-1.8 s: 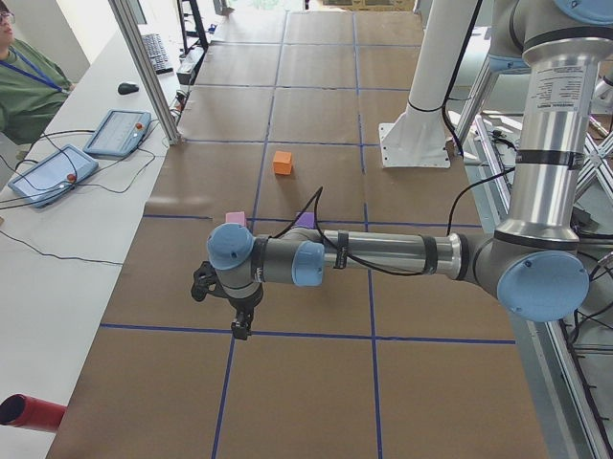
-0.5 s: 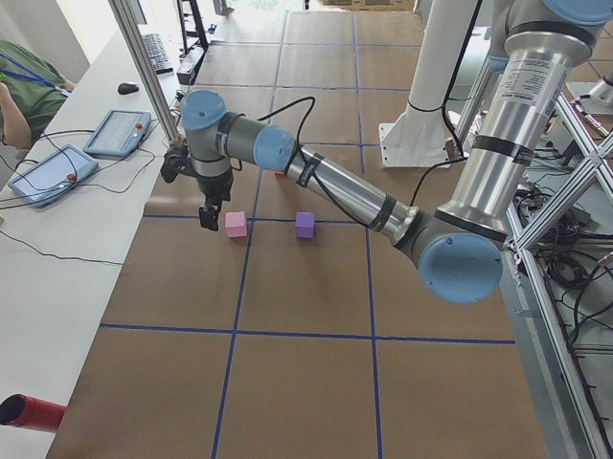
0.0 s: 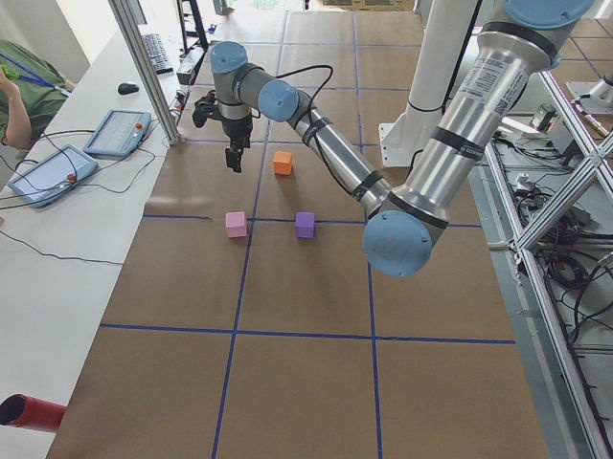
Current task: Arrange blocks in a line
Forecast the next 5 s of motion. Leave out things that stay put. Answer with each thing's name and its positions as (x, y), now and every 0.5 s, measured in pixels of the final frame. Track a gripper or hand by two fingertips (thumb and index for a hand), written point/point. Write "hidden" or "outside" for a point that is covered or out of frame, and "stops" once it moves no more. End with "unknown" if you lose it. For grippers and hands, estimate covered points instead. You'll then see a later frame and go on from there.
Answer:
orange block: (283, 163) (283, 163) (283, 163) (283, 163) (283, 163) (283, 163) (283, 163) (281, 160) (279, 159) (274, 172) (270, 185)
human hand on the left: (8, 76)/(4, 70) (24, 79)/(21, 73) (40, 83)/(39, 77) (57, 87)/(57, 80) stops
robot's left gripper: (239, 171)/(248, 149) (265, 149)/(272, 131) (275, 153)/(280, 136) (279, 161)/(283, 145) (275, 162)/(279, 146) (280, 167)/(283, 151) (281, 170)/(284, 154) (279, 172)/(282, 157) (277, 163)/(278, 153) (267, 163)/(267, 153) (268, 196)/(269, 186)

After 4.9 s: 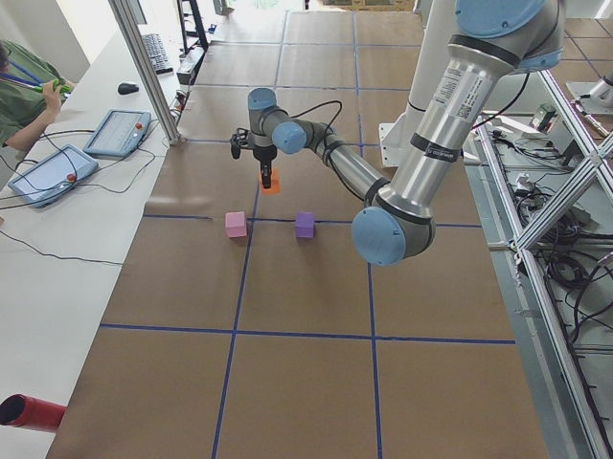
orange block: (270, 182) (270, 195) (270, 209) (270, 220) stops
robot's left gripper: (268, 189)/(268, 179) (270, 211)/(271, 200) (269, 220)/(269, 209) (268, 228)/(268, 217) (268, 229)/(269, 217) (269, 229)/(270, 217) (268, 230)/(270, 210) (264, 217)/(268, 196) (246, 216)/(253, 195) (223, 242)/(235, 219) (218, 291)/(233, 263)

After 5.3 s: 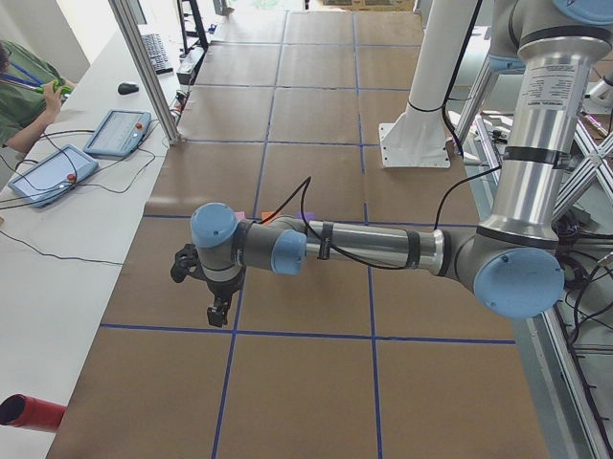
robot's left gripper: (224, 322)/(238, 290) (243, 346)/(255, 312) (254, 352)/(264, 317) stops

